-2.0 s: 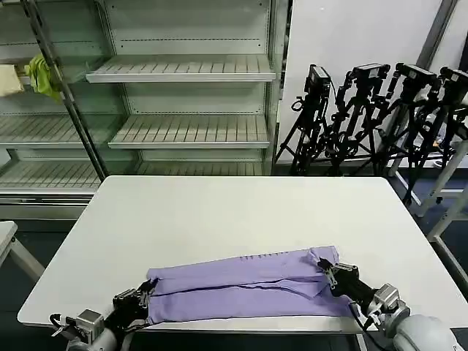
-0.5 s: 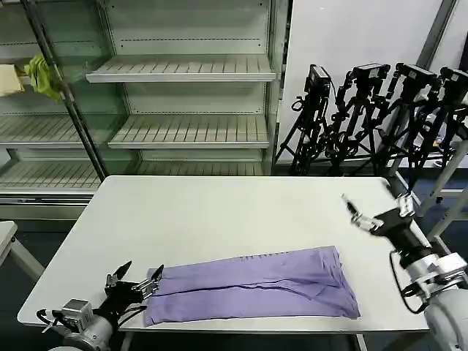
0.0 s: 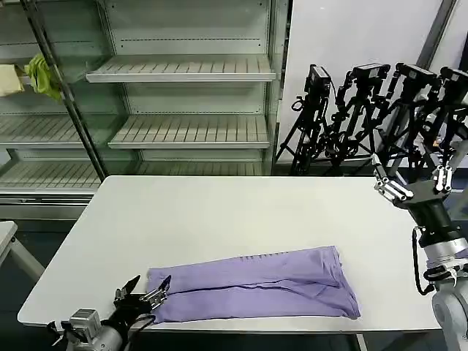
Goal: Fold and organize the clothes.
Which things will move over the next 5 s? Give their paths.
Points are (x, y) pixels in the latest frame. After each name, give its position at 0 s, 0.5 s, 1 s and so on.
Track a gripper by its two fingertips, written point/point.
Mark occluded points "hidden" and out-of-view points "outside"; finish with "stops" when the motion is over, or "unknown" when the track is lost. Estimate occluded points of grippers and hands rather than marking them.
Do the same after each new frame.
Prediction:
purple T-shirt: (257, 288) (257, 288) (257, 288) (253, 287) (242, 286) (210, 282) (191, 278) (172, 275) (191, 276) (201, 276) (206, 277)
robot's left gripper: (143, 276)/(169, 275) (151, 289)/(175, 288) (166, 293)/(166, 293) (168, 293)/(168, 293) (153, 284)/(153, 284) (116, 270)/(116, 270) (76, 254)/(76, 254) (99, 239)/(99, 239) (150, 237)/(151, 237) (190, 239)/(190, 239) (215, 246)/(216, 246)
robot's right gripper: (376, 149)/(419, 139) (379, 142)/(424, 134) (371, 146)/(414, 139) (368, 151)/(409, 145) (367, 151)/(408, 146) (365, 152)/(404, 147) (363, 156)/(402, 151) (361, 160)/(399, 155) (353, 167)/(388, 162) (343, 175)/(377, 170) (339, 179)/(373, 174)

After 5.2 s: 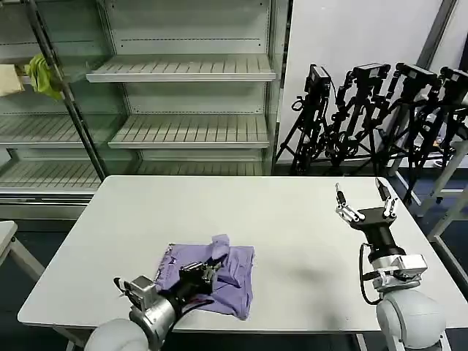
purple T-shirt: (208, 278) (208, 279) (208, 279) (209, 279) (210, 279) (210, 279) (210, 279) (210, 279) (209, 277) (186, 270) (131, 256)
robot's left gripper: (223, 254)/(224, 254) (221, 255)/(245, 265) (219, 249)/(244, 259) (202, 239)/(227, 248) (165, 248)/(190, 251) (156, 260)/(181, 261) (164, 267)/(182, 268) (173, 269)/(176, 269) (176, 267)/(176, 267) (155, 257)/(155, 257) (100, 243)/(101, 243)
robot's right gripper: (338, 180)/(372, 175) (337, 182)/(370, 177) (333, 184)/(367, 178) (329, 182)/(363, 176) (332, 171)/(367, 164) (332, 165)/(369, 158) (335, 164)/(372, 156) (335, 164)/(373, 157) (338, 164)/(376, 157) (337, 161)/(376, 153) (335, 160)/(373, 152)

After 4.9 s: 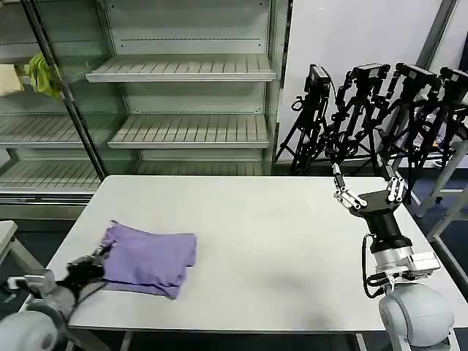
purple T-shirt: (146, 260) (75, 236) (87, 231) (128, 245) (152, 244) (175, 242) stops
robot's left gripper: (114, 247)/(114, 247) (45, 213)/(45, 213) (83, 213)/(84, 213) (167, 246)/(167, 246) (193, 236)/(217, 240) (195, 217)/(220, 221) (163, 203)/(190, 206) (143, 207)/(172, 209) (135, 214)/(164, 215) (131, 217)/(161, 218) (128, 218)/(158, 218)
robot's right gripper: (336, 160)/(374, 152) (338, 160)/(375, 153) (346, 164)/(384, 158) (349, 171)/(389, 165) (340, 179)/(377, 171) (328, 186)/(364, 179) (281, 203)/(309, 199) (228, 236)/(253, 230) (209, 245)/(233, 239) (198, 243)/(221, 239) (208, 240)/(208, 240)

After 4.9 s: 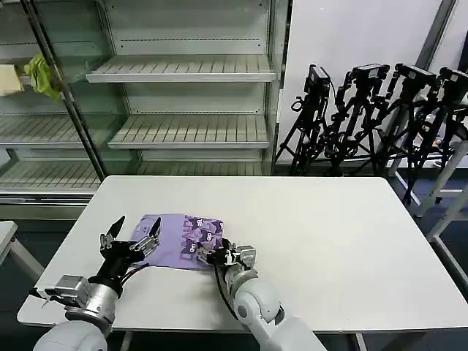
purple T-shirt: (175, 242) (177, 241) (189, 244) (229, 250) (254, 248) (272, 245) stops
robot's left gripper: (128, 218)/(159, 218) (126, 217)/(157, 218) (126, 217)/(157, 218) (133, 216)/(163, 217) (138, 216)/(168, 218) (140, 217)/(170, 219) (141, 216)/(171, 217) (129, 193)/(161, 195) (124, 178)/(157, 183) (125, 177)/(159, 182) (122, 174)/(156, 180)
robot's right gripper: (205, 240)/(209, 239) (211, 243)/(211, 243) (222, 245)/(222, 245) (261, 251)/(261, 251) (297, 238)/(297, 238) (294, 235)/(318, 225) (299, 224)/(323, 214) (310, 185)/(340, 177) (349, 165)/(386, 157) (359, 161)/(398, 152) (358, 160)/(396, 152)

